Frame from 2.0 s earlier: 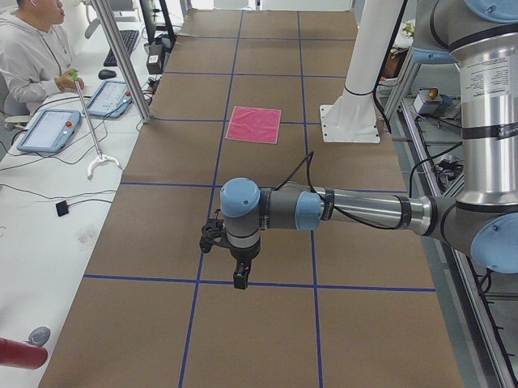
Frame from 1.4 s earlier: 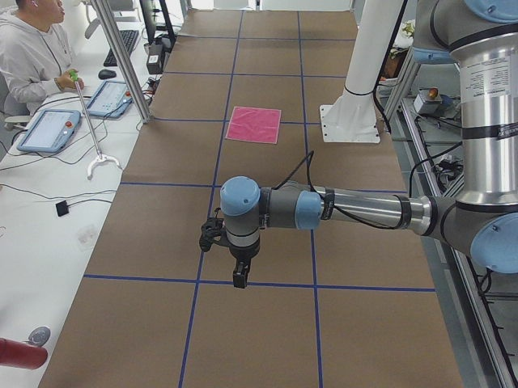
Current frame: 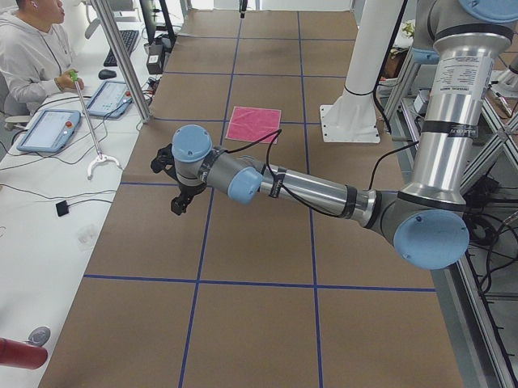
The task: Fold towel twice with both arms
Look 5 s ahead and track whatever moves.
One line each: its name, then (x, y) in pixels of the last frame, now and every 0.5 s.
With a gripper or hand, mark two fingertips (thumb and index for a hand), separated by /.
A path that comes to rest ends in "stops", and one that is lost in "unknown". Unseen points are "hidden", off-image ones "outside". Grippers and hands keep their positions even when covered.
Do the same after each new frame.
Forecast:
hand on the right: outside outside outside outside outside outside (68, 34)/(69, 27) (71, 35)/(72, 28) (75, 36)/(76, 30) stops
robot's left gripper: (184, 210)/(202, 189) (201, 184)/(213, 163) (228, 163)/(231, 142) (252, 150)/(251, 131) (268, 144)/(265, 127) stops
robot's right gripper: (244, 19)/(243, 14) (245, 41)/(246, 37) (255, 57)/(260, 54) (263, 68)/(270, 67) (269, 86)/(279, 84) (272, 101)/(283, 101) (269, 107)/(281, 107) (269, 109)/(281, 107) stops

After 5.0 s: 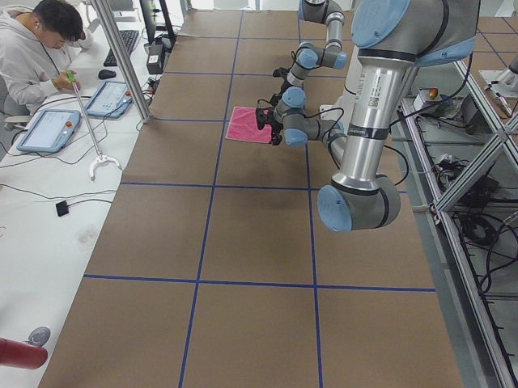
hand on the right: (79, 37)/(79, 31) (79, 37)/(78, 31) (78, 37)/(77, 31) (77, 35)/(75, 29) (76, 33)/(74, 28) (74, 32)/(72, 27) (72, 31)/(70, 25) (70, 30)/(67, 23) (71, 31)/(68, 23) (73, 32)/(70, 25) (74, 33)/(72, 26)

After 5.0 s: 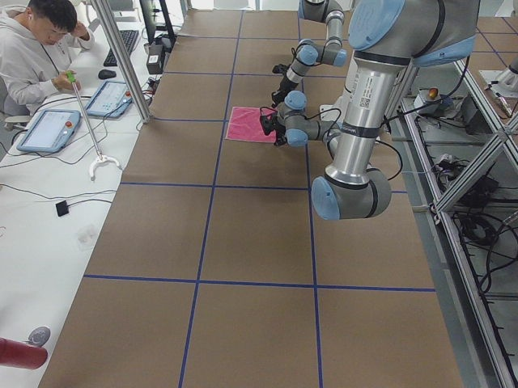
hand on the right: (74, 33)/(72, 26) (78, 29)/(75, 20) (80, 27)/(77, 16) (81, 27)/(78, 17) (82, 28)/(79, 18) (82, 28)/(79, 19) (82, 28)/(79, 19) (79, 34)/(76, 27) stops
robot's left gripper: (275, 144)/(271, 132) (276, 144)/(272, 132) (276, 144)/(272, 132) (276, 144)/(271, 132) (276, 142)/(272, 133) (275, 140)/(273, 136) (275, 140)/(274, 136) (276, 141)/(275, 137) (276, 140)/(275, 137) (276, 139)/(276, 139) (277, 133)/(277, 133)

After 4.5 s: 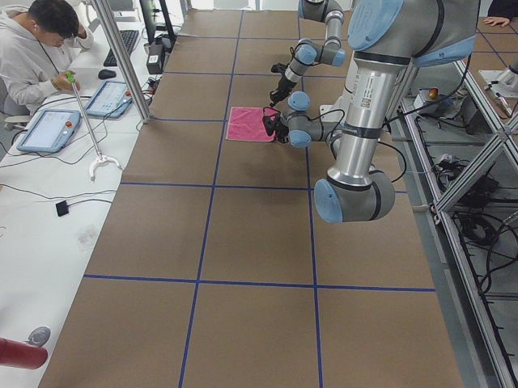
hand on the left: (71, 73)/(79, 83) (71, 73)/(79, 83) (71, 73)/(79, 83) (71, 73)/(79, 83) (71, 73)/(79, 83) (71, 73)/(79, 83) (71, 73)/(79, 83) (71, 73)/(79, 83) (71, 73)/(79, 83) (64, 62)/(68, 67) (55, 49)/(55, 47)
hand on the right: (79, 34)/(76, 27) (77, 34)/(75, 27) (76, 33)/(73, 27) (75, 33)/(71, 28) (72, 32)/(69, 28) (71, 30)/(67, 26) (70, 27)/(66, 22) (69, 25)/(65, 19) (66, 22)/(61, 15) (69, 27)/(67, 23) (74, 32)/(74, 32)
robot's left gripper: (276, 139)/(276, 139) (277, 133)/(277, 133) (279, 124)/(279, 124) (279, 121)/(279, 121) (271, 119)/(271, 119) (260, 118)/(259, 117) (253, 120)/(253, 120) (251, 123)/(250, 123) (250, 124)/(250, 124) stops
robot's right gripper: (273, 107)/(273, 107) (274, 103)/(274, 103) (281, 98)/(281, 98) (275, 97)/(275, 97) (266, 95)/(266, 95) (261, 94)/(261, 94) (258, 93)/(258, 93) (256, 94)/(256, 94) (252, 95)/(252, 95) stops

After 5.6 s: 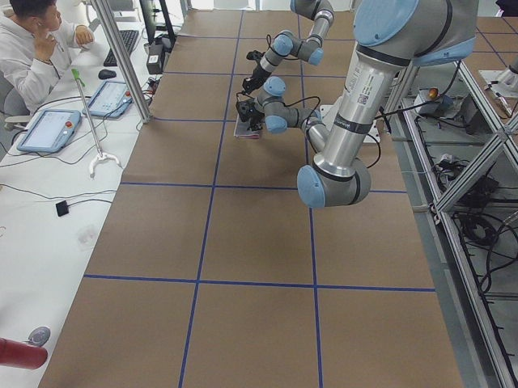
hand on the left: (45, 34)/(40, 23) (50, 36)/(44, 25) (61, 47)/(60, 42) (73, 58)/(76, 60) (78, 65)/(83, 70) (74, 65)/(78, 71) (70, 65)/(73, 71) (76, 71)/(80, 82) (75, 71)/(81, 80) (74, 71)/(82, 78) (71, 67)/(81, 72)
hand on the right: (79, 39)/(82, 44) (79, 39)/(83, 44) (88, 40)/(92, 46) (98, 41)/(103, 48) (101, 41)/(106, 47) (94, 39)/(99, 44) (88, 36)/(91, 41) (86, 39)/(90, 43) (85, 41)/(89, 47) (85, 44)/(89, 51) (83, 45)/(87, 53)
robot's left gripper: (248, 128)/(246, 123) (249, 130)/(244, 116) (252, 132)/(247, 115) (255, 137)/(248, 121) (259, 140)/(251, 126) (261, 141)/(253, 128) (260, 138)/(254, 128) (260, 139)/(254, 129) (259, 137)/(255, 130) stops
robot's right gripper: (245, 95)/(248, 95) (238, 93)/(250, 91) (235, 84)/(244, 78) (232, 68)/(238, 60) (233, 42)/(233, 33) (236, 19)/(234, 12) (241, 12)/(239, 6) stops

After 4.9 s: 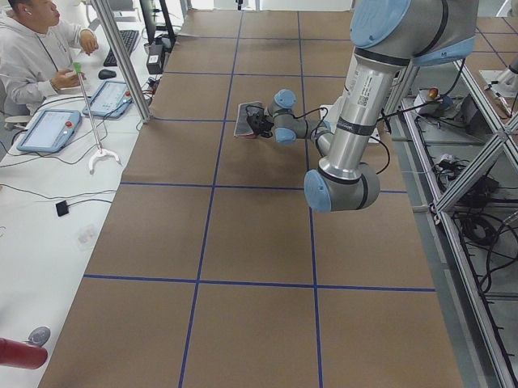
reacher tool with green handle: (92, 122) (86, 109) (82, 101) (81, 99) stops
hand on the left: (73, 70)/(83, 76) (63, 54)/(73, 56) (56, 41)/(63, 40) (53, 36)/(56, 31) (49, 30)/(48, 22) (48, 25)/(44, 16) (50, 23)/(47, 12) (51, 24)/(49, 13) stops
hand on the right: (84, 46)/(88, 54) (78, 42)/(80, 49) (74, 40)/(75, 46) (76, 40)/(77, 47) (77, 41)/(78, 47) (78, 41)/(80, 48) stops
robot's left gripper: (257, 135)/(255, 131) (256, 131)/(256, 131) (259, 132)/(258, 131) (258, 127)/(257, 127) (255, 112)/(255, 112) (254, 103)/(253, 103) (252, 97)/(252, 97) (249, 96)/(249, 96) (247, 95)/(247, 95) (246, 95)/(246, 95) (249, 98)/(244, 87)

